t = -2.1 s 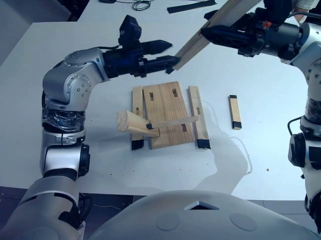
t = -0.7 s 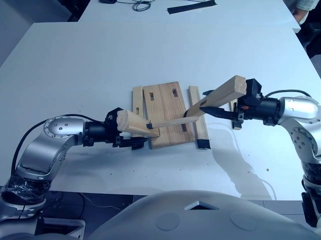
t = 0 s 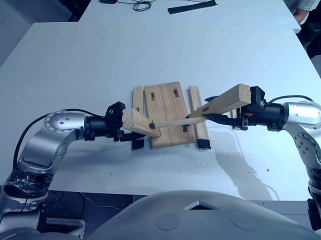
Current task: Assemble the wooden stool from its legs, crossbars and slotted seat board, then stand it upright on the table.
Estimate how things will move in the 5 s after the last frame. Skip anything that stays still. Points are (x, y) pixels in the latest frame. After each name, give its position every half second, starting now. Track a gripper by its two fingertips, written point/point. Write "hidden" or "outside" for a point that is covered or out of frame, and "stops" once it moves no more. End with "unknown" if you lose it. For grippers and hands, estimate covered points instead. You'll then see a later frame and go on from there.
slotted wooden seat board: (170, 115) (170, 115) (170, 115) (165, 116) (162, 117) (161, 117) (161, 116) (161, 116) (161, 116) (162, 117) (162, 118)
wooden stool leg: (142, 125) (142, 125) (142, 125) (132, 125) (125, 124) (124, 124) (123, 124) (123, 124) (123, 124) (125, 126) (126, 128)
wooden stool leg: (215, 108) (218, 87) (214, 100) (213, 112) (214, 120) (217, 113) (207, 119) (203, 120) (201, 122) stops
short wooden crossbar: (176, 122) (175, 122) (175, 122) (166, 125) (160, 127) (158, 127) (158, 127) (158, 127) (157, 126) (159, 128) (161, 130)
left gripper: (147, 134)/(143, 124) (148, 139)/(142, 124) (146, 145)/(141, 125) (143, 140)/(137, 123) (139, 136)/(133, 120) (136, 134)/(133, 116) (133, 133)/(132, 114) (131, 132)/(132, 113) (130, 132)/(133, 113) (133, 135)/(135, 115) (136, 139)/(136, 118)
right gripper: (202, 115)/(204, 100) (203, 93)/(208, 79) (202, 106)/(205, 93) (200, 119)/(204, 105) (200, 127)/(203, 112) (202, 121)/(205, 105) (193, 127)/(195, 110) (189, 128)/(191, 112) (188, 131)/(190, 115) stops

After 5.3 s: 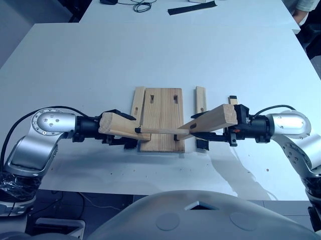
slotted wooden seat board: (162, 119) (163, 119) (164, 117) (164, 114) (164, 113) (164, 113) (164, 113) (165, 111) stops
wooden stool leg: (127, 130) (129, 130) (130, 123) (130, 116) (131, 114) (131, 113) stops
wooden stool leg: (203, 125) (203, 125) (201, 122) (199, 119) (198, 119) (197, 119) (197, 118) (198, 115) (199, 112) stops
short wooden crossbar: (162, 131) (165, 131) (165, 126) (164, 120) (165, 119) (166, 118) (166, 117) (167, 115) stops
left gripper: (138, 141)/(136, 119) (139, 142)/(138, 121) (141, 135)/(139, 117) (143, 129)/(138, 111) (145, 128)/(140, 112) (146, 126)/(141, 111) (146, 125)/(142, 110) (147, 125)/(143, 110) (148, 124)/(144, 108) (145, 123)/(141, 105) (135, 120)/(134, 100)
right gripper: (190, 133)/(191, 118) (190, 134)/(190, 118) (188, 131)/(189, 115) (186, 128)/(188, 113) (185, 128)/(187, 112) (185, 128)/(186, 112) (184, 127)/(186, 111) (184, 127)/(186, 110) (183, 129)/(186, 109) (181, 133)/(185, 108) (182, 131)/(185, 106)

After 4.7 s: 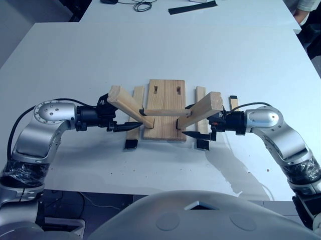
wooden stool leg: (198, 112) (198, 112) (197, 112) (199, 112) (198, 111) (194, 112) (192, 112) stops
short wooden crossbar: (167, 113) (165, 115) (164, 115) (166, 112) (166, 112) (162, 110) stops
left gripper: (143, 124)/(139, 104) (130, 118)/(130, 98) (120, 61)/(111, 39) (137, 74)/(131, 49) (153, 97)/(154, 68) (169, 102)/(172, 75) (173, 107)/(178, 82) (176, 109)/(181, 85) (176, 111)/(182, 87) (177, 108)/(182, 83) (180, 98)/(182, 73)
right gripper: (182, 133)/(185, 108) (183, 130)/(186, 105) (182, 130)/(185, 107) (187, 122)/(191, 109) (186, 123)/(190, 109) (183, 123)/(187, 109) (181, 124)/(186, 109) stops

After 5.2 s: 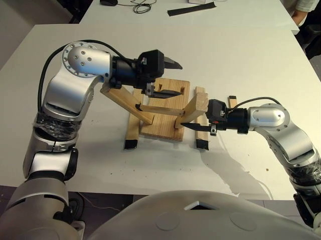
wooden stool leg: (129, 106) (127, 108) (128, 108) (130, 108) (132, 108) (133, 107) (133, 107) (131, 107) (135, 107) (141, 103) (139, 104)
wooden stool leg: (191, 113) (189, 113) (190, 113) (191, 113) (191, 113) (192, 112) (193, 111) (193, 112) (197, 113) (202, 112) (200, 112)
short wooden crossbar: (161, 110) (159, 111) (160, 112) (161, 112) (162, 112) (164, 111) (164, 112) (163, 112) (167, 113) (172, 111) (171, 111)
left gripper: (181, 94)/(183, 68) (179, 104)/(182, 79) (179, 108)/(183, 83) (179, 109)/(184, 85) (179, 110)/(185, 88) (194, 89)/(192, 66) (174, 74)/(163, 54) (134, 71)/(114, 56) (122, 91)/(99, 81) (140, 76)/(115, 71) (117, 71)/(90, 65)
right gripper: (180, 124)/(185, 109) (179, 124)/(184, 110) (179, 124)/(184, 110) (180, 124)/(184, 110) (180, 124)/(185, 110) (181, 123)/(186, 109) (182, 123)/(185, 109) (182, 124)/(184, 109) (185, 125)/(188, 110) (189, 124)/(192, 109) (188, 124)/(191, 109)

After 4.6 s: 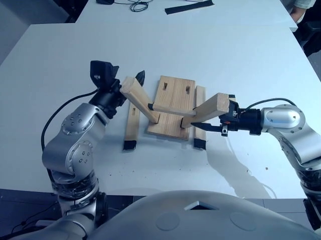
wooden stool leg: (203, 112) (200, 112) (199, 113) (198, 114) (198, 115) (200, 114) (196, 108) (197, 108) (197, 108) (198, 107) (201, 107)
short wooden crossbar: (173, 110) (170, 111) (169, 112) (169, 112) (169, 113) (170, 114) (167, 107) (168, 107) (168, 107) (170, 107) (172, 106)
left gripper: (144, 71)/(119, 67) (111, 71)/(83, 65) (100, 74)/(73, 68) (96, 79)/(69, 72) (103, 85)/(77, 77) (145, 92)/(122, 82) (146, 81)/(125, 71) (153, 52)/(133, 46) (160, 23)/(140, 20) (167, 1)/(148, 0) (172, 5)/(154, 2)
right gripper: (190, 124)/(193, 109) (188, 124)/(191, 109) (187, 125)/(190, 110) (186, 125)/(189, 111) (186, 126)/(189, 111) (187, 126)/(190, 112) (185, 112)/(189, 99) (188, 72)/(198, 64) (191, 32)/(206, 28) (193, 1)/(213, 0) (190, 8)/(211, 0)

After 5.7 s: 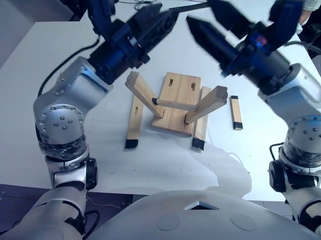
slotted wooden seat board: (178, 103) (177, 103) (177, 103) (177, 103) (177, 103) (177, 103) (177, 104) (177, 103) (179, 104) (180, 107) (189, 110)
wooden stool leg: (146, 97) (146, 97) (145, 97) (145, 98) (145, 98) (145, 98) (145, 98) (145, 98) (151, 103) (149, 102) (153, 90)
wooden stool leg: (204, 106) (204, 106) (204, 106) (203, 106) (203, 106) (203, 106) (204, 106) (203, 106) (212, 106) (208, 112) (194, 122)
short wooden crossbar: (176, 104) (176, 105) (176, 104) (175, 105) (175, 105) (175, 105) (176, 105) (175, 105) (182, 107) (178, 110) (175, 108)
wooden stool leg: (135, 118) (135, 118) (135, 118) (127, 117) (120, 118) (117, 117) (114, 118) (112, 119) stops
wooden stool leg: (202, 118) (202, 118) (202, 118) (203, 118) (203, 118) (208, 120) (217, 124) (229, 124) stops
short wooden crossbar: (235, 112) (235, 112) (235, 112) (235, 112) (235, 112) (235, 112) (235, 112) (237, 112) (238, 112) (238, 112) (241, 113)
left gripper: (179, 11)/(162, 4) (151, 69)/(138, 55) (151, 113)/(141, 102) (143, 118)/(134, 107) (136, 119)/(127, 109) (133, 118)/(124, 108) (131, 118)/(121, 107) (137, 117)/(127, 106) (162, 140)/(156, 125) (170, 136)/(164, 123) (166, 131)/(161, 117)
right gripper: (187, 17)/(208, 0) (193, 73)/(210, 60) (195, 118)/(208, 105) (209, 119)/(222, 108) (208, 97)/(220, 83) (208, 108)/(221, 94) (214, 117)/(227, 104) (217, 100)/(230, 85) (191, 94)/(203, 80) (193, 110)/(193, 92) (191, 122)/(189, 100)

